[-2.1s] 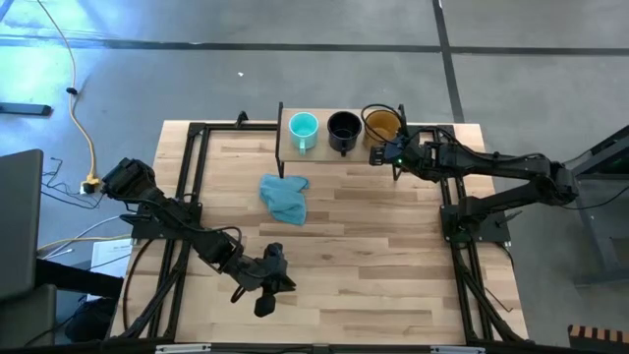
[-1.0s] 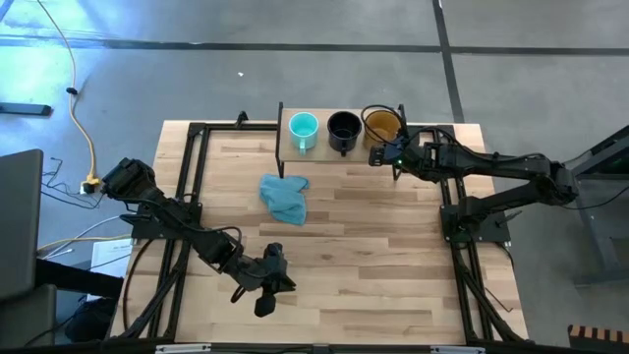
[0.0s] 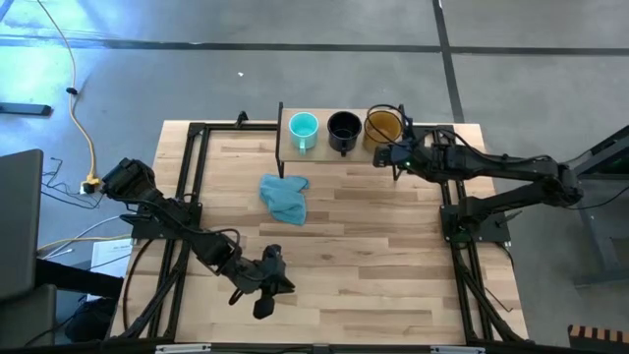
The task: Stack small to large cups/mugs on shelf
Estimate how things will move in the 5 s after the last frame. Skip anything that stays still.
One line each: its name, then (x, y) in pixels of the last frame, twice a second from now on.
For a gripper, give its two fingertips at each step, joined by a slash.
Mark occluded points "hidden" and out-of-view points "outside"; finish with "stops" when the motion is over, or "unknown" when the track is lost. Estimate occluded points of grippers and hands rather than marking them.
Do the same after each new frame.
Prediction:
robot's left gripper: (294, 289)/(294, 291) (294, 289)/(294, 292) (295, 290)/(295, 292) (299, 292)/(299, 294) (312, 262)/(312, 264) (309, 245)/(310, 248) (307, 243)/(308, 245) (293, 222)/(294, 224) (292, 189)/(292, 192) (287, 177)/(287, 180) (260, 171)/(260, 173)
robot's right gripper: (381, 148)/(389, 148) (381, 151)/(390, 152) (393, 151)/(401, 151) (402, 153)/(409, 150) (415, 163)/(419, 156) (411, 163)/(418, 157) (405, 186)/(406, 176) (431, 187)/(429, 177) (446, 192)/(441, 180) (460, 198)/(453, 185) (464, 197)/(457, 184)

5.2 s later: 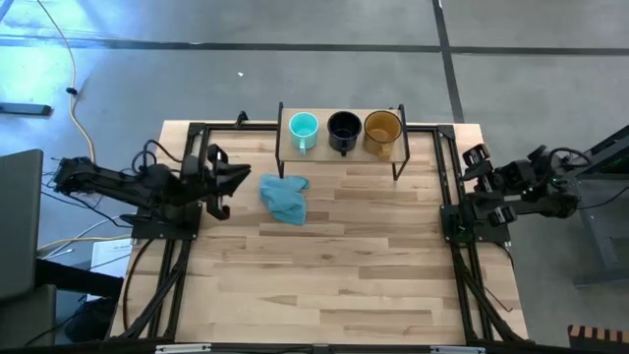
robot's left gripper: (251, 166)/(251, 169) (223, 152)/(223, 155) (225, 163)/(225, 165) (223, 174)/(222, 176) (230, 181)/(229, 183) (233, 183)/(232, 185) (237, 188)/(236, 190) (240, 187)/(240, 190) (237, 202)/(236, 205) stops
robot's right gripper: (464, 194)/(458, 180) (464, 194)/(460, 182) (471, 205)/(465, 194) (455, 212)/(449, 201) (441, 211)/(434, 202) (436, 206)/(430, 199) (417, 205)/(413, 199) (411, 200)/(407, 194) (407, 205)/(404, 199) (400, 210)/(398, 204) (395, 205)/(395, 199)

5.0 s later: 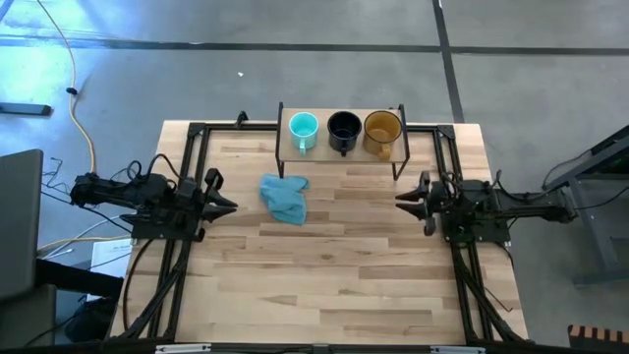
robot's left gripper: (238, 207)/(237, 209) (238, 214)/(237, 217) (237, 214)/(236, 216) (233, 217)/(232, 220) (234, 214)/(233, 217) (231, 206)/(230, 209) (239, 209)/(238, 212) (244, 213)/(243, 216) (251, 211)/(250, 214) stops

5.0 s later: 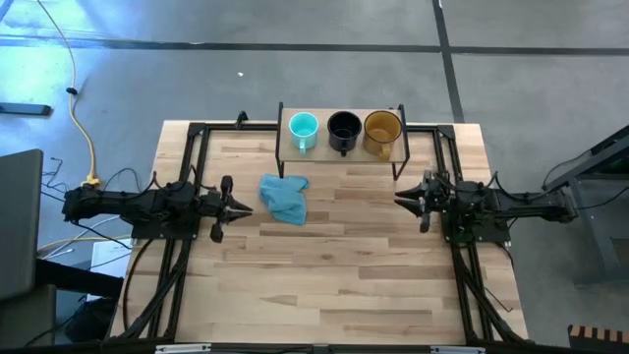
robot's right gripper: (394, 200)/(395, 195) (395, 204)/(395, 197) (395, 212)/(395, 210) stops

